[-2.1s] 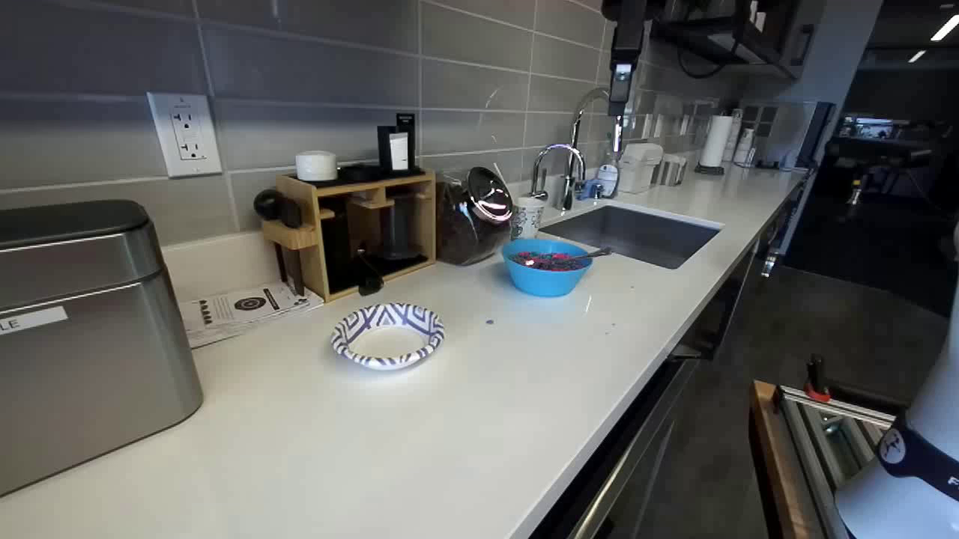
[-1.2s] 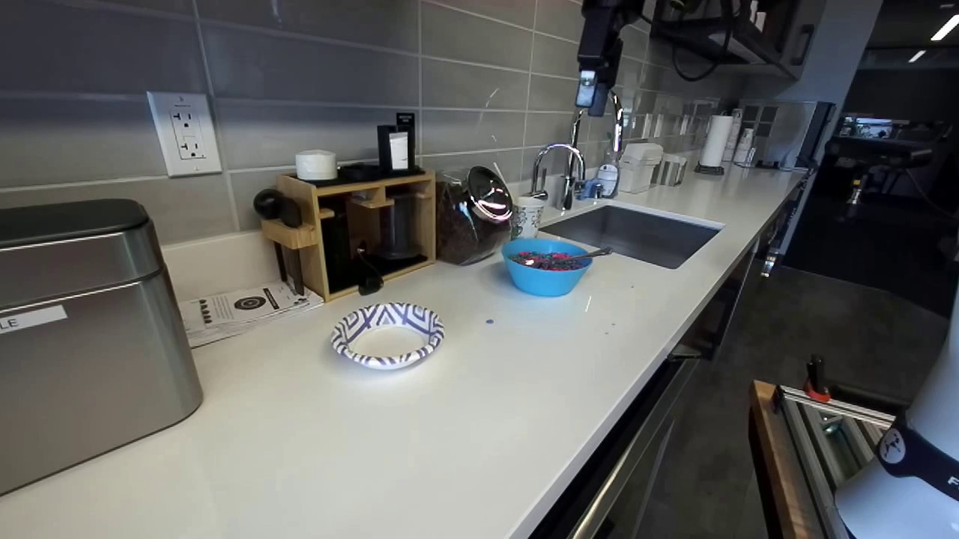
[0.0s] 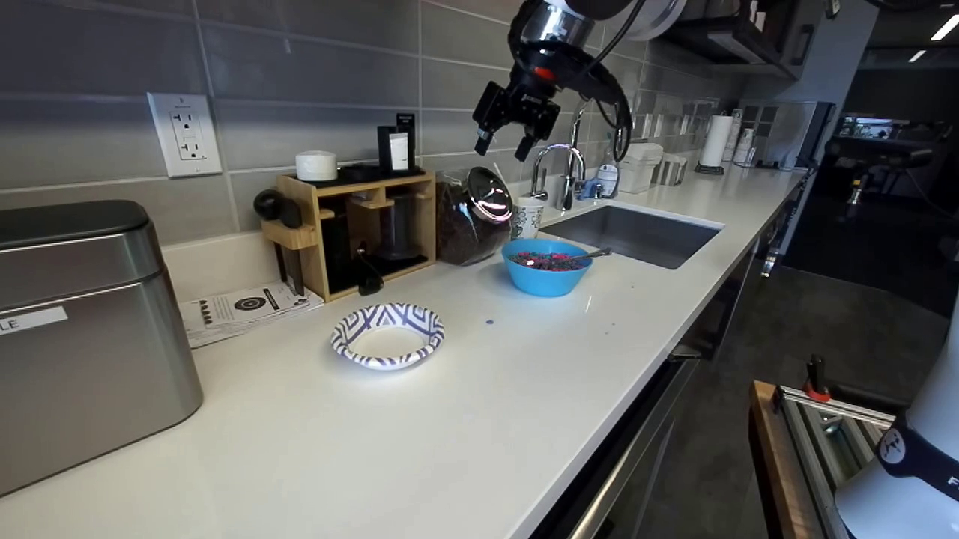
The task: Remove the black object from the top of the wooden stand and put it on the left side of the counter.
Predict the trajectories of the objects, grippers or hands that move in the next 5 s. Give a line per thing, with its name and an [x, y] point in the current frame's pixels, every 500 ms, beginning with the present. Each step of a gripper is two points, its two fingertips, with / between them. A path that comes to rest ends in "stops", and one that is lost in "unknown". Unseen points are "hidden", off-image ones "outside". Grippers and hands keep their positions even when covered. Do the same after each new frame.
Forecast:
gripper: [518, 159]/[482, 154] [494, 142]/[454, 131] [482, 140]/[440, 123] [482, 141]/[439, 124] [469, 147]/[426, 132] [449, 137]/[406, 120] [433, 138]/[400, 124] [425, 141]/[395, 129] [415, 134]/[399, 127] [412, 133]/[401, 129] [408, 126]/[408, 126]

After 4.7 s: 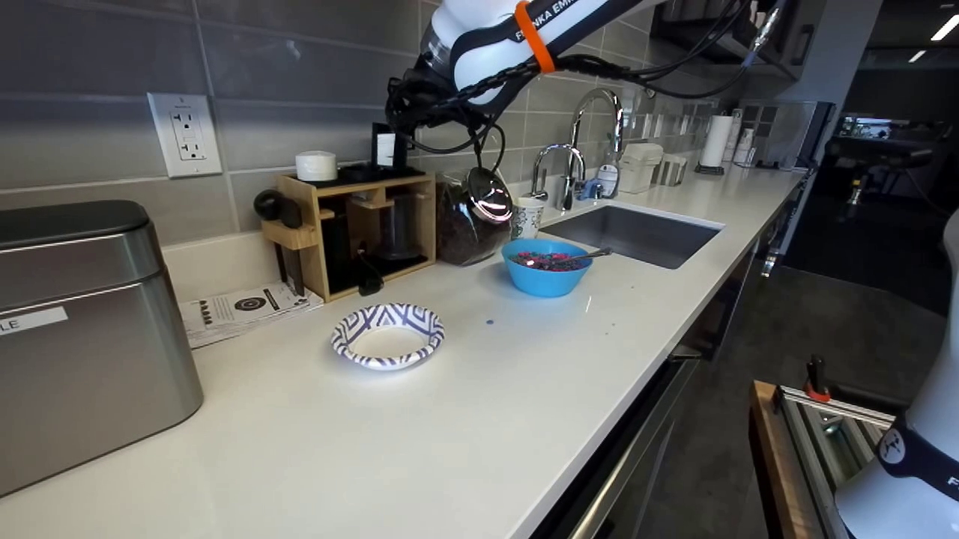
black holder with white paper filters: [388, 148] [389, 134] [408, 121] [430, 122] [397, 146] [351, 175] [305, 207] [270, 257] [249, 296] [246, 322] [260, 330]
gripper: [408, 131]/[405, 129] [411, 122]/[411, 122] [430, 105]/[430, 105] [450, 100]/[450, 100] [438, 108]/[438, 108] [384, 120]/[384, 120] [317, 163]/[317, 163] [284, 219]/[284, 219] [258, 254]/[258, 254] [262, 280]/[262, 280] [276, 290]/[276, 290]

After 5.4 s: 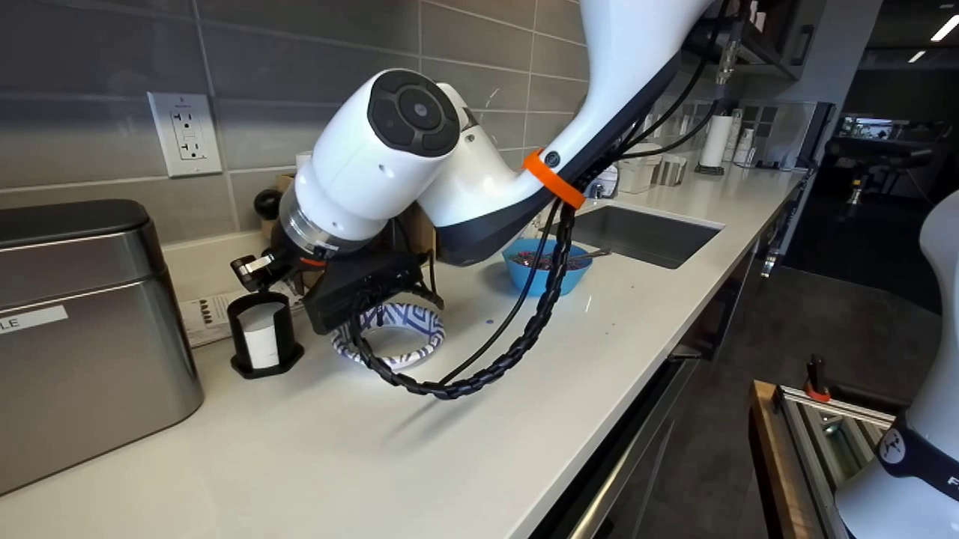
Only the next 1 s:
gripper: [285, 273]/[259, 284] [319, 211]/[261, 232] [376, 247]/[331, 270]

